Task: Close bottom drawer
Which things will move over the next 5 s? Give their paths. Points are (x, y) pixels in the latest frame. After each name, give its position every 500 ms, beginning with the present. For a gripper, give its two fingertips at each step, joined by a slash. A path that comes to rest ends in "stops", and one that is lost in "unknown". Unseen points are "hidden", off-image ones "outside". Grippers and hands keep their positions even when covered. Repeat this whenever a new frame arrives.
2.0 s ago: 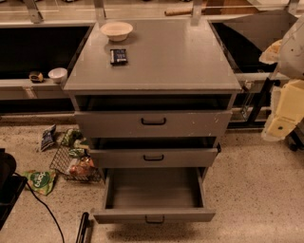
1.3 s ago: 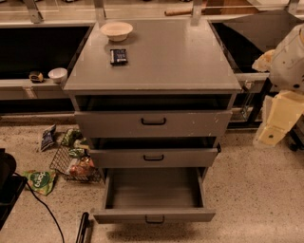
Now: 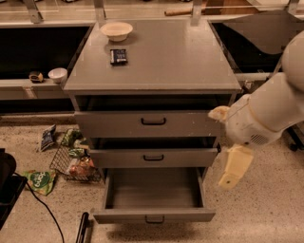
robot gripper with yellow fingers: (209, 115)/(224, 187) (172, 150)/(191, 222) (156, 166)/(177, 236) (152, 173)/(174, 239) (147, 180)/(171, 241) (147, 196)/(167, 241) (147, 208)/(166, 241) (147, 215)/(166, 241) (148, 216)/(168, 241) (150, 229)/(164, 241) (153, 236)/(160, 241)

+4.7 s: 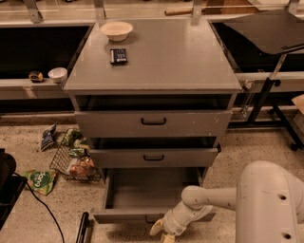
gray drawer with black handle: (154, 196) (154, 196) (154, 196) (154, 196) (154, 196) (154, 195) (154, 194) (154, 191) (153, 187) stops
robot gripper with yellow fingers: (151, 233)/(161, 241) (154, 237)/(159, 241) (156, 237)/(158, 239) (159, 235)/(161, 237) (162, 230)/(164, 233) (165, 226)/(167, 229) (167, 224)/(169, 226) (167, 213)/(175, 236) (168, 204)/(180, 239) (168, 208)/(173, 229) (172, 211)/(174, 216)

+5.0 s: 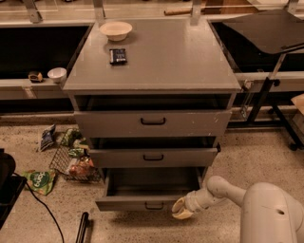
gray drawer with black handle: (153, 187) (153, 187) (153, 186) (153, 185) (153, 185) (153, 182) (153, 180) stops
robot gripper with yellow fingers: (172, 211)/(174, 216) (176, 206)/(177, 210) (178, 204)/(179, 207) (179, 203)/(181, 206) (179, 204)/(181, 206) (178, 196)/(182, 214) (179, 190)/(185, 218) (180, 186)/(189, 220) (179, 189)/(187, 219) (179, 195)/(185, 215) (181, 192)/(186, 214)

